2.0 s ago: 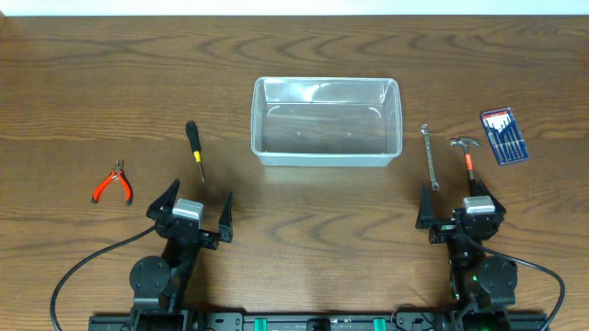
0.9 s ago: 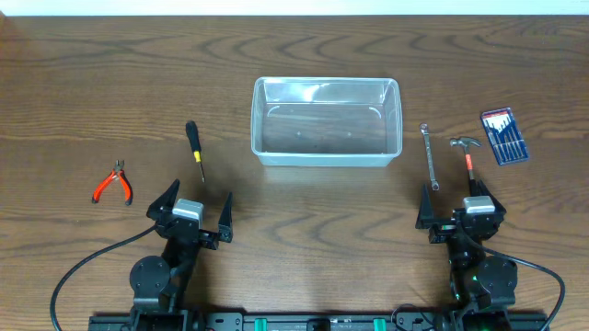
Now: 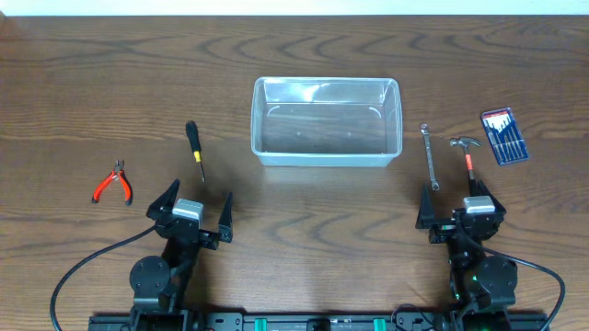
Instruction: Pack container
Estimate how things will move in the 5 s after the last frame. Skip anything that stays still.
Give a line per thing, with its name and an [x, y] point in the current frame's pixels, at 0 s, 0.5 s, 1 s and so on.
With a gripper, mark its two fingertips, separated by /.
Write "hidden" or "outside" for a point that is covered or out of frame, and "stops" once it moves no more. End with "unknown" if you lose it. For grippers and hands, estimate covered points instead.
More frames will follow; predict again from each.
robot's right gripper: [425, 185]/[477, 182] [425, 185]/[477, 182] [421, 187]/[472, 181] [441, 181]/[497, 181] [460, 162]/[522, 161] [441, 167]/[498, 165] [451, 176]/[507, 182] [440, 171]/[490, 177] [435, 151]/[483, 155] [427, 153]/[472, 152] [421, 157]/[464, 153]

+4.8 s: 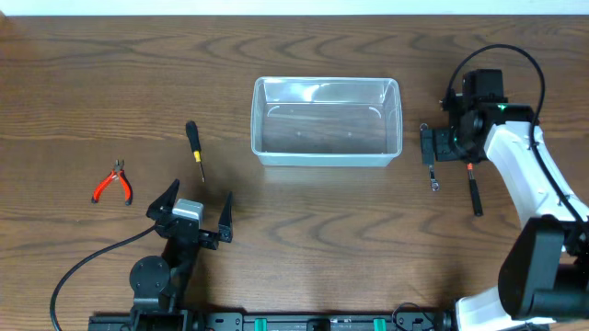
robot's right gripper: [425, 152]/[469, 148] [419, 155]/[461, 151] [419, 148]/[461, 144] [418, 146]/[460, 142] [415, 159]/[456, 159] stops

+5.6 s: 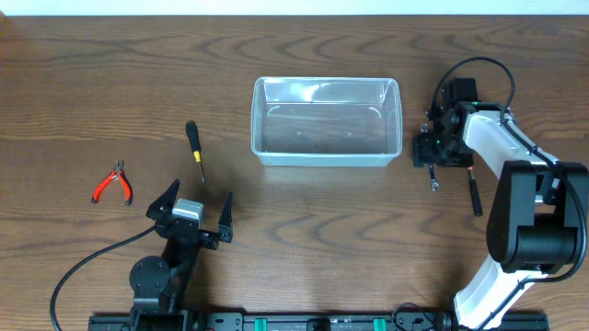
robot's right gripper: [416, 160]/[447, 161] [422, 160]/[441, 161] [424, 160]/[438, 161] [424, 155]/[438, 155] [423, 150]/[438, 150] [421, 150]/[437, 150] [422, 150]/[436, 150] stops

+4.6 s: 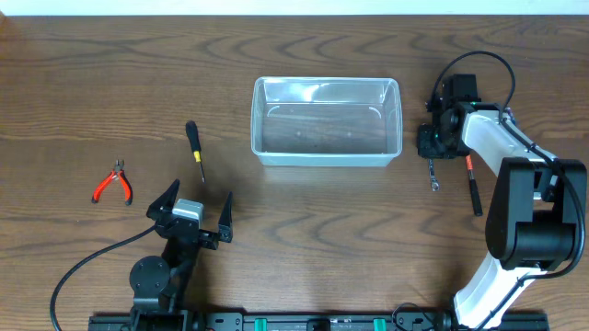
silver wrench: [429, 157] [429, 158] [430, 157] [432, 147] [440, 121] [426, 93] [381, 90] [341, 119] [320, 138] stops
robot's right gripper: [426, 150]/[432, 150] [427, 149]/[431, 150] [427, 149]/[430, 149] [430, 138]/[432, 138] [438, 108]/[440, 108] [430, 69]/[432, 69] [358, 69]/[361, 67] [335, 78]/[339, 74] [322, 95]/[326, 92] [320, 99]/[335, 91] [401, 90]/[435, 83]

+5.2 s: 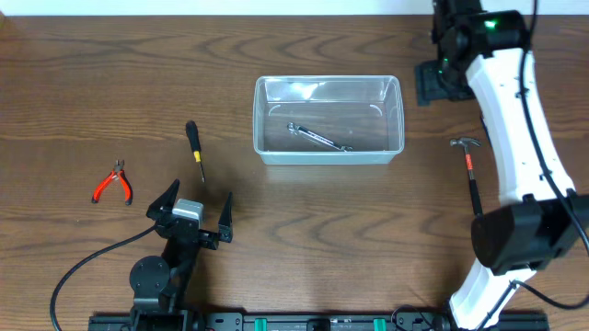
robot's right gripper: [427, 96]/[468, 91] [459, 119]/[512, 118] [464, 138]/[515, 141] [451, 163]/[496, 158] [448, 160]/[493, 156] [445, 160]/[488, 156] [445, 157]/[488, 154] [442, 161]/[482, 159] [442, 153]/[483, 153] [446, 152]/[480, 153] [446, 157]/[478, 157]

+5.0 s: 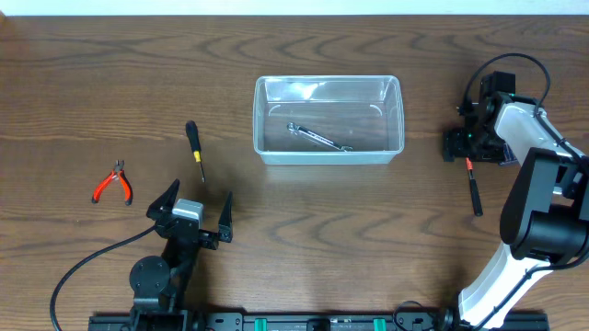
robot's right gripper: [446, 157]/[478, 157] [458, 159]/[485, 161] [460, 161]/[479, 162] [461, 161]/[478, 161] [463, 160]/[476, 160] [463, 157]/[474, 157] stops

